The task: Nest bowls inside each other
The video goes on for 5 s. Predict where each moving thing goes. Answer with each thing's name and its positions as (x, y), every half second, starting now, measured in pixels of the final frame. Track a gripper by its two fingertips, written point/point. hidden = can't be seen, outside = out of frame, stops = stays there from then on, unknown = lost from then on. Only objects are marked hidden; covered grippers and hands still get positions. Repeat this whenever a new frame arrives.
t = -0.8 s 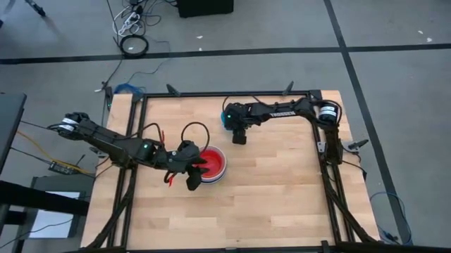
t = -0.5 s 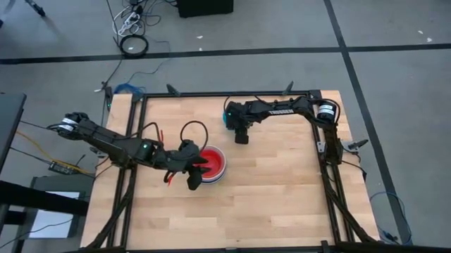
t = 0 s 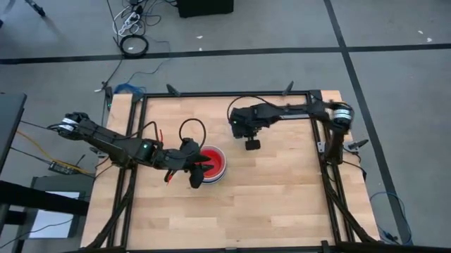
teal bowl: hidden (218, 143) (213, 151) (209, 158) stops
robot's left gripper: (210, 159)/(213, 166) (215, 149)/(218, 157) (206, 132)/(209, 142) (204, 133)/(207, 142) (203, 136)/(205, 146) (210, 143)/(211, 154) (195, 121)/(195, 132) (158, 122)/(157, 132) (159, 130)/(159, 138) (173, 146)/(172, 154) (176, 151)/(175, 160)
robot's right gripper: (245, 134)/(245, 134) (221, 157)/(221, 157) (209, 173)/(209, 173) (210, 172)/(209, 168) (210, 166)/(209, 159) (217, 170)/(215, 162) (267, 138)/(265, 128) (299, 132)/(296, 123) (286, 133)/(285, 126) (281, 144)/(280, 138) (275, 150)/(274, 145)

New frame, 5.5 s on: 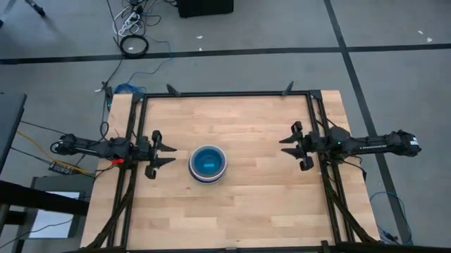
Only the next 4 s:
robot's right gripper: (280, 150)/(279, 143) (295, 150)/(293, 143) (283, 158)/(281, 151) stops

